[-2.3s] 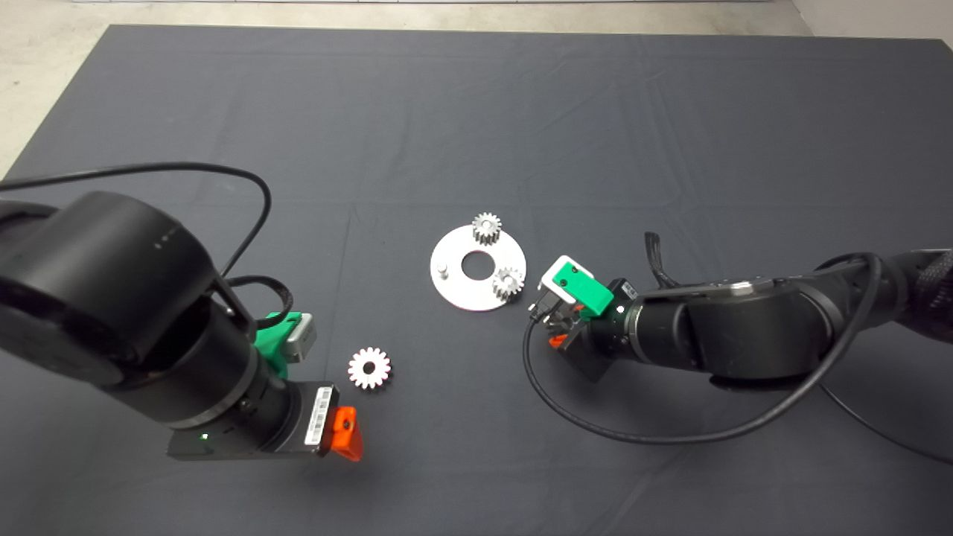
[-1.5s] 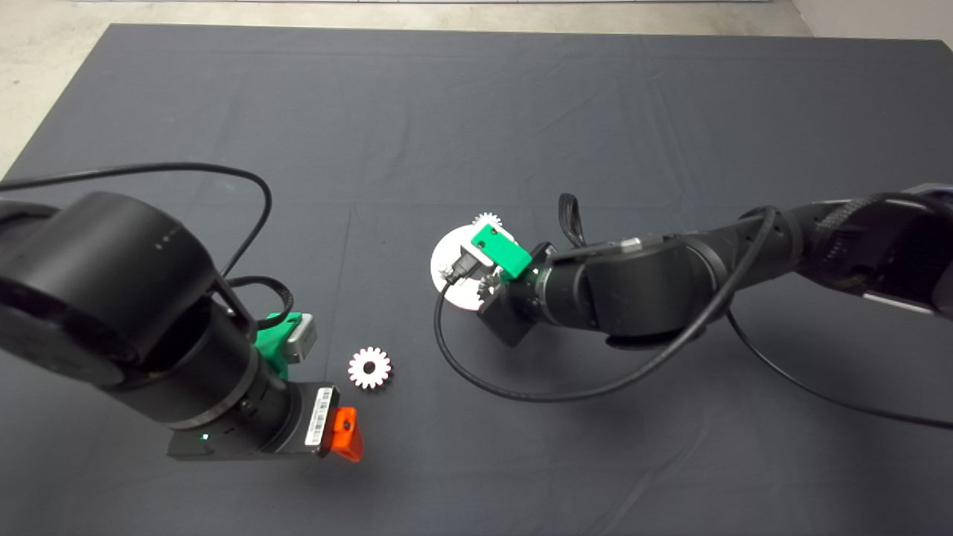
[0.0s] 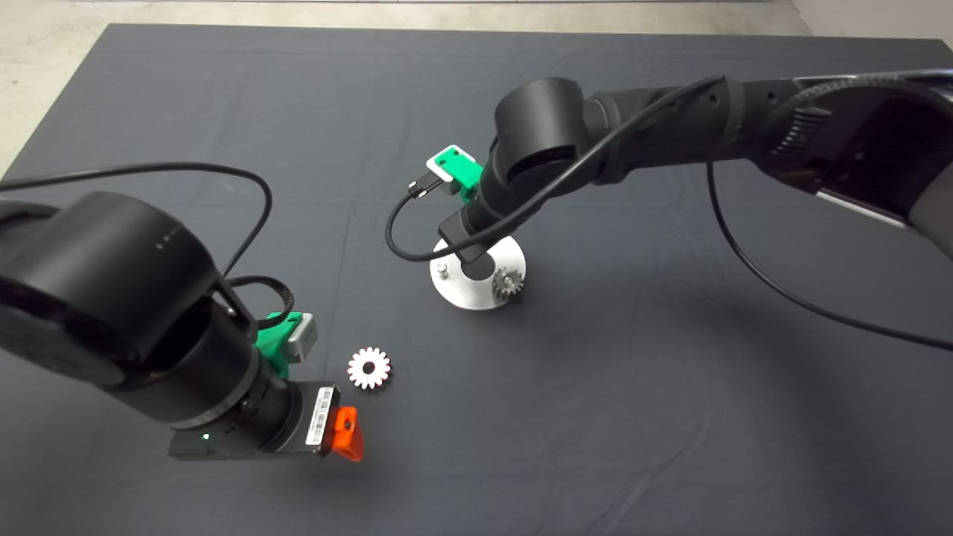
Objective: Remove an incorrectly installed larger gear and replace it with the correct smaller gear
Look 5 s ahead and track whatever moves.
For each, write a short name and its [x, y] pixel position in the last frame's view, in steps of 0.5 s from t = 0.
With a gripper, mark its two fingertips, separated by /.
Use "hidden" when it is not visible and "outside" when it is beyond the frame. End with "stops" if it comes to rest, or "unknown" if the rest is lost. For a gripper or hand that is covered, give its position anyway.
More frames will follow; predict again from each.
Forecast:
robot's right gripper: [463, 252]/[483, 237] [454, 264]/[474, 249] [439, 265]/[459, 251] [435, 258]/[453, 243] [429, 265]/[446, 249] [427, 260]/[443, 243] [427, 272]/[442, 255] stops

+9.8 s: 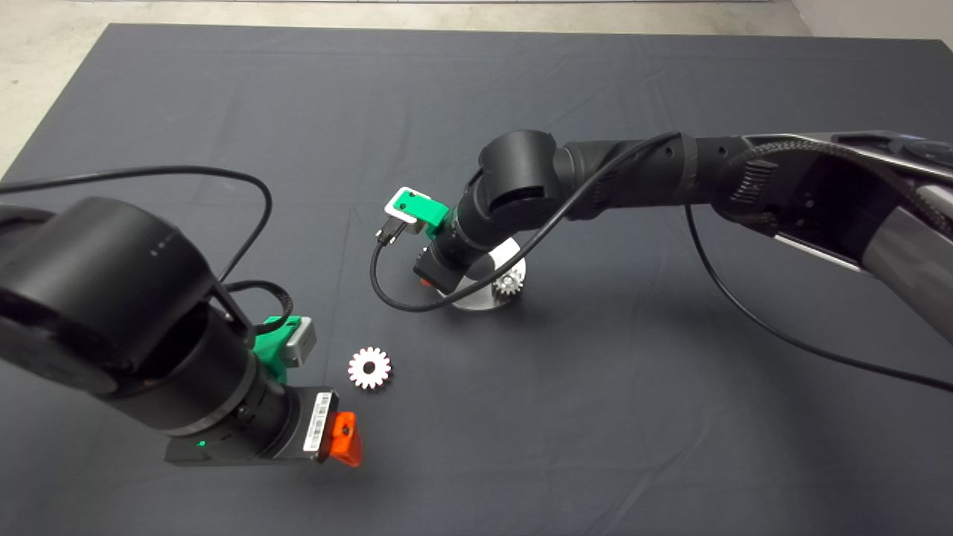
robot's right gripper: [427, 276]/[440, 258] [429, 275]/[442, 257] [433, 274]/[446, 256] [435, 275]/[448, 256] [438, 273]/[451, 255] [437, 276]/[450, 257] [438, 278]/[450, 259] [440, 285]/[452, 266] [444, 285]/[456, 265] [445, 286]/[459, 263] [450, 279]/[468, 251]

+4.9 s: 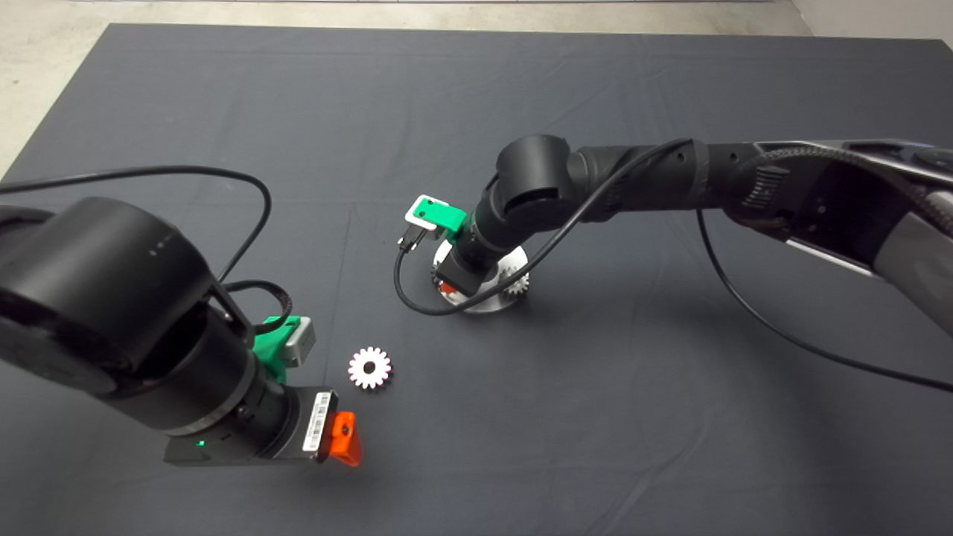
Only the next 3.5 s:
robot's left gripper: [250, 465]/[349, 458] [251, 464]/[350, 458] [260, 470]/[359, 465] [247, 496]/[349, 497] [250, 498]/[352, 499] [259, 500]/[360, 504] stops
robot's right gripper: [446, 284]/[464, 257] [490, 278]/[510, 248] [622, 291]/[646, 264] [811, 435]/[855, 392] [841, 480]/[902, 433] [843, 486]/[909, 438] stops

